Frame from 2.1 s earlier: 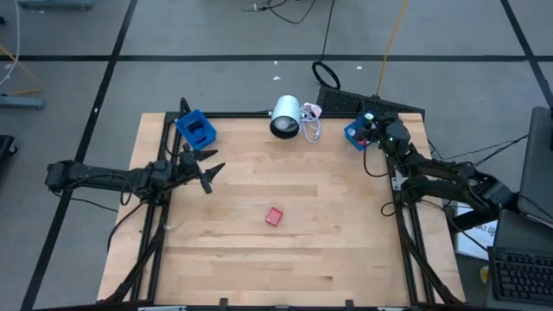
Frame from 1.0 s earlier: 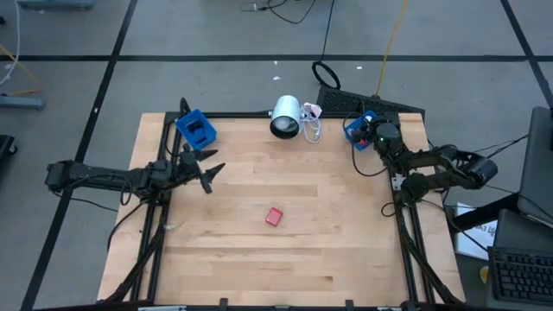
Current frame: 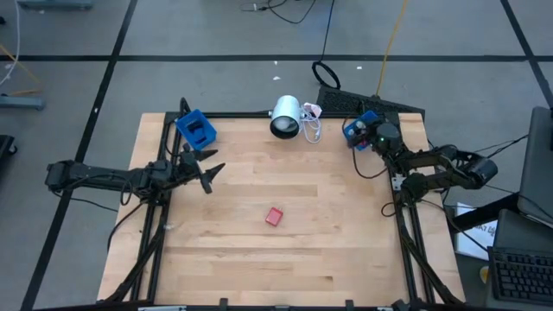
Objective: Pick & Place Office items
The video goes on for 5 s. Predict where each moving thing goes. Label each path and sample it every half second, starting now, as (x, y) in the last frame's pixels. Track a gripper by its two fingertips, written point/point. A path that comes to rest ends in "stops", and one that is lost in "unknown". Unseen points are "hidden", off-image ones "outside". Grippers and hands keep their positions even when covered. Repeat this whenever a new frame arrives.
small red box: (274, 217) (274, 217) (274, 217) (274, 217) (274, 217) (274, 217) (274, 217) (274, 217) (274, 217) (273, 208) (273, 201)
robot's right gripper: (352, 122)/(361, 119) (341, 128)/(348, 123) (332, 137)/(338, 132) (320, 153)/(324, 145) (314, 172)/(315, 162) (310, 180)/(310, 169) (304, 188)/(303, 176) (281, 211)/(279, 193) (274, 224)/(269, 208) (272, 205)/(275, 192) (269, 204)/(271, 190)

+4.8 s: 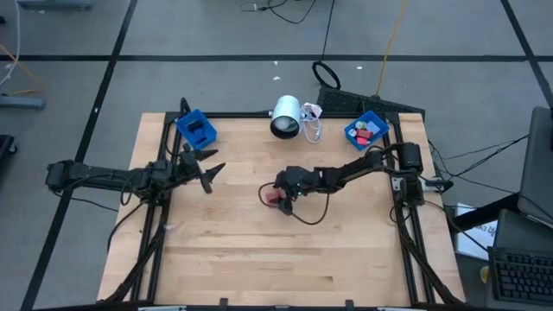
small red box: (273, 199) (272, 204) (273, 206) (273, 206) (274, 206) (276, 206) (290, 199) (313, 175) (338, 136) (364, 121) (365, 122)
robot's right gripper: (270, 201)/(273, 188) (272, 212)/(270, 198) (274, 214)/(271, 199) (277, 212)/(275, 198) (277, 210)/(275, 199) (280, 211)/(277, 200) (293, 205)/(290, 194) (314, 183)/(313, 172) (332, 143)/(339, 136) (358, 125)/(368, 123) (362, 127)/(372, 126)

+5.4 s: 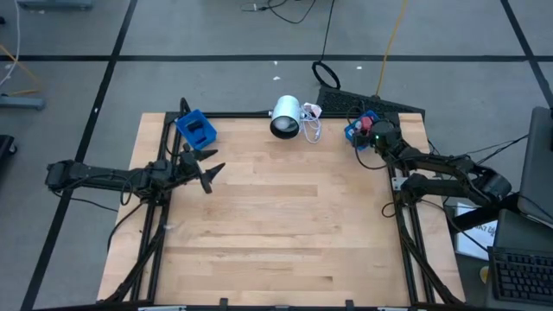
robot's left gripper: (218, 151)/(225, 163) (218, 151)/(225, 163) (218, 151)/(225, 163) (218, 151)/(225, 163) (218, 151)/(225, 163) (218, 149)/(225, 162) (218, 158)/(222, 172) (213, 165)/(215, 180) stops
robot's right gripper: (361, 128)/(373, 127) (355, 129)/(368, 127) (336, 134)/(346, 129) (323, 149)/(331, 139) (324, 173)/(329, 157) (353, 174)/(356, 158) (362, 179)/(362, 162) (351, 189)/(350, 172) (346, 193)/(345, 176) stops

